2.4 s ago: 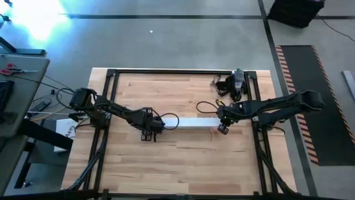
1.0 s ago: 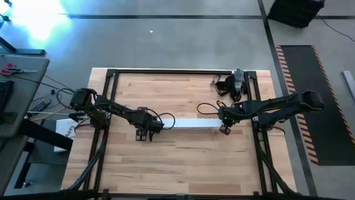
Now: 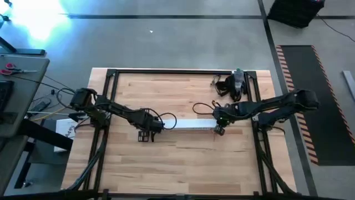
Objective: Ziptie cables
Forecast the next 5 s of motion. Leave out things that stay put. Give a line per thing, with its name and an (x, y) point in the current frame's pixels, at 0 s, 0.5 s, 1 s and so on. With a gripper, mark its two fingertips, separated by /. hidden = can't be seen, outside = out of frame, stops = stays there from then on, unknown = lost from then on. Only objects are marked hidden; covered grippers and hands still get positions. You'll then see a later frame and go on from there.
white slotted cable duct: (184, 124) (183, 122) (183, 122) (182, 122) (182, 122) (181, 122) (178, 121) stops
bundle of thin wires: (179, 125) (177, 124) (177, 124) (177, 124) (177, 124) (177, 124) (174, 123) stops
left gripper: (146, 128)/(146, 124) (144, 127)/(144, 124) (144, 126)/(144, 124) (143, 126)/(143, 124) (142, 126)/(142, 124) (144, 127)/(144, 124) (142, 126)/(142, 124) (138, 127)/(138, 124) (137, 129)/(137, 123) stops
right gripper: (219, 124)/(220, 122) (220, 124)/(221, 122) (220, 124)/(221, 122) (220, 124)/(221, 122) (220, 124)/(221, 122) (218, 124)/(219, 122) (216, 124)/(217, 122) (216, 124)/(217, 122) (216, 122)/(217, 120) (215, 120)/(216, 118) (213, 118)/(214, 116)

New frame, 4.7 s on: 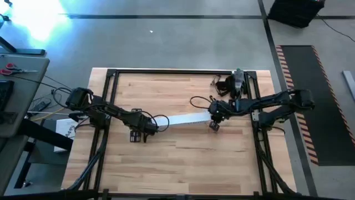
bundle of thin wires: (174, 121) (174, 121) (177, 121) (179, 122) stops
left gripper: (138, 130)/(138, 122) (139, 130)/(139, 121) (142, 130)/(142, 122) (144, 131)/(145, 123) (144, 130)/(144, 124) (143, 129)/(143, 127) stops

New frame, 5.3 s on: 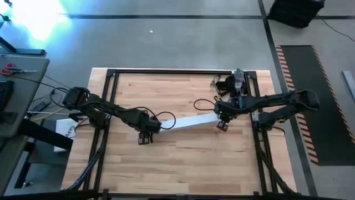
white slotted cable duct: (184, 122) (185, 122) (185, 122) (185, 122) (184, 122) (185, 121) (184, 121) (181, 121) (178, 122) (176, 121) (175, 118)
bundle of thin wires: (184, 123) (184, 123) (184, 123) (184, 123) (183, 123) (185, 122) (185, 122) (183, 122) (180, 123) (177, 122) (176, 119)
right gripper: (221, 119)/(222, 117) (220, 119)/(221, 117) (221, 119)/(222, 117) (221, 119)/(222, 117) (218, 119)/(219, 117) (221, 119)/(222, 117) (220, 118)/(221, 116) (211, 121)/(212, 116) (203, 125)/(202, 117) (192, 125)/(191, 115) (179, 121)/(179, 111)

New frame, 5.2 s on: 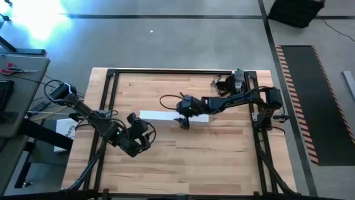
left gripper: (149, 124)/(147, 122) (154, 118)/(153, 117) (151, 104)/(151, 102) (143, 102)/(143, 101) (143, 109)/(143, 107) stops
right gripper: (174, 119)/(175, 109) (203, 112)/(204, 101) (217, 111)/(218, 103) (223, 107)/(223, 102) (222, 110)/(222, 105) (222, 111)/(222, 106) (222, 116)/(222, 111) (222, 123)/(221, 118) stops

